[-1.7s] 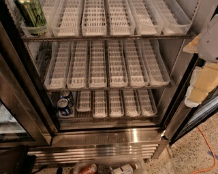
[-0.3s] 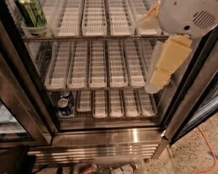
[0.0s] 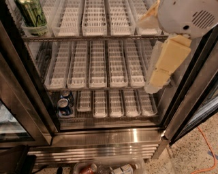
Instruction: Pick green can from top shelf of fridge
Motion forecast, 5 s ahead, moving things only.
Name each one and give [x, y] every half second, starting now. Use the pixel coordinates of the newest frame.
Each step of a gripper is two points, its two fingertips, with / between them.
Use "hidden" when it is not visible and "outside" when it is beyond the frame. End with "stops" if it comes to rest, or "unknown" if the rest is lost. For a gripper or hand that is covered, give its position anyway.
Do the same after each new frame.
robot gripper with yellow fingers: [149, 91]/[138, 24] [123, 101]/[120, 29] [100, 107]/[102, 30] [80, 112]/[85, 31] [72, 115]/[79, 33] [67, 118]/[78, 39] [61, 122]/[77, 53] [57, 120]/[77, 57] [52, 119]/[76, 56] [53, 102]/[88, 50] [42, 95]/[84, 45]

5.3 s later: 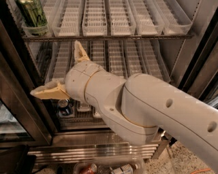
robot gripper with yellow fingers: [32, 93]/[77, 42] [29, 95]/[70, 43] [31, 102]/[61, 46] [29, 102]/[54, 44] [14, 86]/[50, 32] [16, 68]/[61, 23] [0, 69]/[53, 28] [0, 71]/[39, 27] [0, 71]/[34, 26] [0, 62]/[38, 21] [0, 49]/[45, 17]

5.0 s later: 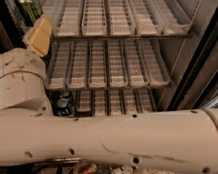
robot gripper with yellow fingers: [0, 49]/[45, 17] [0, 43]/[48, 16] [0, 37]/[50, 15] [1, 32]/[51, 14] [5, 27]/[47, 12] [8, 22]/[44, 11] [11, 20]/[44, 10] [14, 17]/[45, 6] [15, 14]/[41, 3] [15, 14]/[42, 4] [16, 13]/[44, 3]

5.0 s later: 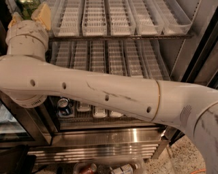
green can: [33, 16] [33, 16] [33, 15] [33, 15] [32, 15] [32, 15] [32, 15] [30, 11] [27, 6] [23, 1] hidden
robot gripper with yellow fingers: [16, 13]/[44, 3] [16, 13]/[47, 2] [16, 13]/[50, 1] [17, 12]/[47, 1] [18, 11]/[44, 2] [18, 11]/[42, 2] [18, 11]/[43, 2] [16, 9]/[41, 1] [12, 6]/[36, 0] [10, 1]/[35, 0] [12, 0]/[38, 0]

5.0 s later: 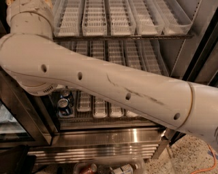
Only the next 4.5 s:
green can: hidden hidden hidden [54, 1] [47, 18] [36, 44] [26, 69] [53, 76] [82, 80] [107, 75]
robot gripper with yellow fingers: [12, 0]/[38, 0] [23, 0]/[50, 0] [38, 0]/[61, 0] [45, 11]/[60, 0] [41, 33]/[53, 14] [32, 60]/[43, 36] [23, 88]/[33, 57] [46, 94]/[60, 64] [72, 98]/[88, 68] [95, 92]/[113, 63]

